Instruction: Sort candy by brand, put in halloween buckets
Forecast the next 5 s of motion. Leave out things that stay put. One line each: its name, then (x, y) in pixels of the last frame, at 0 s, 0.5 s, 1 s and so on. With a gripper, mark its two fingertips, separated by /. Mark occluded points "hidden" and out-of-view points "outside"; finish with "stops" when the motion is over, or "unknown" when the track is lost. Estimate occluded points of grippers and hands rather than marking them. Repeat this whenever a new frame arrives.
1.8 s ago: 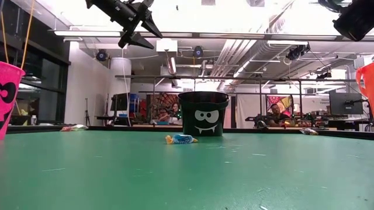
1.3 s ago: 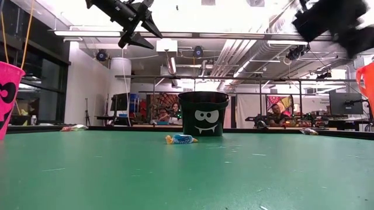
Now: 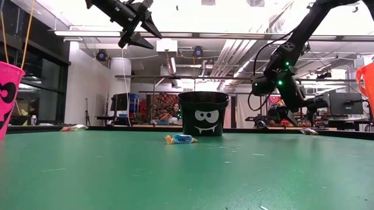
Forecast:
black monster-face bucket: (203, 114) (203, 114) (203, 114) (203, 114) (203, 114) (203, 114) (203, 114) (203, 114) (201, 114) (191, 112) (187, 111)
silver and brown wrapped candy: (309, 132) (309, 132) (309, 132) (307, 132) (305, 131) (303, 131) (304, 131) (304, 131) (297, 132) (276, 133) (272, 133)
robot's left gripper: (154, 47)/(162, 38) (155, 47)/(162, 37) (154, 48)/(161, 38) (150, 53)/(157, 44) (150, 53)/(156, 46) (149, 54)/(155, 46) (149, 54)/(155, 46) (149, 54)/(155, 46) (147, 55)/(154, 48) stops
robot's right gripper: (300, 127)/(314, 126) (309, 129)/(318, 127) (309, 129)/(313, 128) (301, 119)/(301, 119) (310, 131)/(310, 131) (295, 137)/(295, 137) (299, 115)/(299, 115) (309, 129)/(309, 129) (298, 137)/(298, 137) (269, 128)/(269, 128) (280, 80)/(280, 80)

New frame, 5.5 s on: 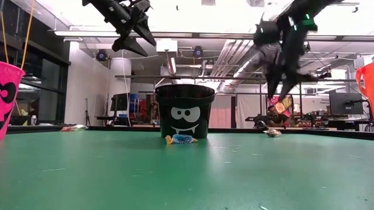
silver and brown wrapped candy: (272, 133) (272, 133) (272, 132) (269, 133) (265, 133) (262, 133) (262, 133) (231, 95) (195, 62) (180, 75) hidden
robot's left gripper: (148, 55)/(155, 45) (150, 53)/(158, 43) (152, 51)/(161, 40) (149, 38)/(156, 26) (149, 44)/(156, 33) (148, 47)/(156, 36) (148, 39)/(154, 25) (126, 9)/outside (129, 26)/(135, 13) (130, 28)/(136, 16) (97, 83)/(109, 82)
robot's right gripper: (270, 100)/(279, 102) (273, 130)/(287, 136) (278, 138)/(284, 140) (253, 100)/(253, 100) (260, 114)/(263, 115) (269, 134)/(261, 133) (262, 139)/(255, 137) (234, 86)/(234, 86) (188, 54)/(188, 57) (180, 64)/(184, 71) (188, 63)/(193, 69)

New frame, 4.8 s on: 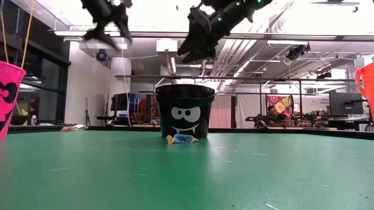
red Jolly Rancher candy: (68, 129) (68, 129) (68, 129) (68, 129) (68, 129) (68, 129) (72, 129) (79, 129) (86, 129) (110, 131) (96, 134)
robot's left gripper: (122, 51)/(132, 43) (80, 102)/(91, 107) (70, 112)/(83, 116) (65, 121)/(78, 123) (70, 125)/(80, 127) (78, 127)/(83, 128) (66, 125)/(66, 125) (62, 120)/(62, 120) (74, 131)/(74, 131) (101, 136)/(101, 136) (106, 140)/(106, 140)
robot's right gripper: (178, 55)/(184, 63) (201, 74)/(206, 79) (201, 74)/(207, 80) (201, 74)/(207, 80) (200, 73)/(206, 79) (203, 75)/(211, 82) (201, 74)/(209, 81) (199, 72)/(207, 80) (199, 72)/(208, 80) (197, 71)/(206, 79) (197, 71)/(205, 78)

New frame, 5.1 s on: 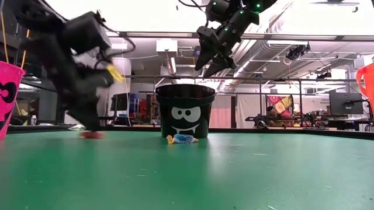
red Jolly Rancher candy: (91, 135) (86, 135) (85, 135) (85, 135) (111, 72) hidden hidden hidden hidden hidden hidden
robot's left gripper: (100, 134)/(100, 134) (94, 91)/(94, 87) (93, 123)/(76, 120) (94, 141)/(84, 143) (117, 73)/(117, 72) outside outside (54, 9)/outside outside outside outside
robot's right gripper: (196, 71)/(205, 78) (196, 71)/(204, 78) (196, 71)/(204, 78) (196, 71)/(204, 78) (197, 71)/(203, 77) (197, 71)/(203, 77) (197, 71)/(203, 77) (197, 71)/(203, 77) (200, 73)/(205, 79) (196, 69)/(204, 78) (191, 63)/(201, 73)

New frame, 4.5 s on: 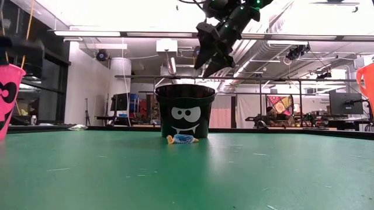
green wrapped candy: hidden hidden (8, 121) (139, 58) (259, 35) hidden hidden hidden hidden hidden hidden
robot's left gripper: outside outside outside (142, 48)/(142, 48) (272, 28)/(272, 28) (360, 17)/(360, 17) outside (345, 52)/(368, 35) (259, 66)/(267, 57) (186, 66)/(190, 53) (184, 124)/(192, 120)
robot's right gripper: (196, 69)/(204, 78) (191, 63)/(201, 73) (198, 45)/(205, 59) outside/(233, 9) outside/(254, 6) outside/(258, 10) outside/(258, 11) (253, 2)/(261, 14) (268, 1)/(273, 16) outside/(275, 9) (264, 15)/(267, 26)

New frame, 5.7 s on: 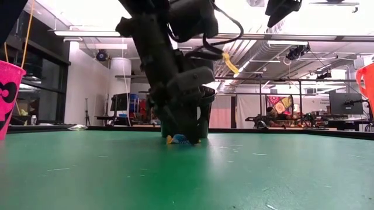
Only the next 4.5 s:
blue Jolly Rancher candy: (182, 139) (172, 87) (169, 24) (84, 18) hidden hidden hidden hidden hidden hidden
robot's left gripper: (183, 145)/(192, 146) (170, 87)/(170, 86) (171, 22)/(171, 21) (99, 20)/(99, 19) outside outside outside outside outside outside
robot's right gripper: (267, 16)/(270, 28) (267, 16)/(269, 27) (266, 16)/(269, 27) (260, 12)/(265, 25) (245, 8)/(254, 21) (245, 8)/(254, 21) (248, 7)/(254, 20) (251, 9)/(255, 21) stops

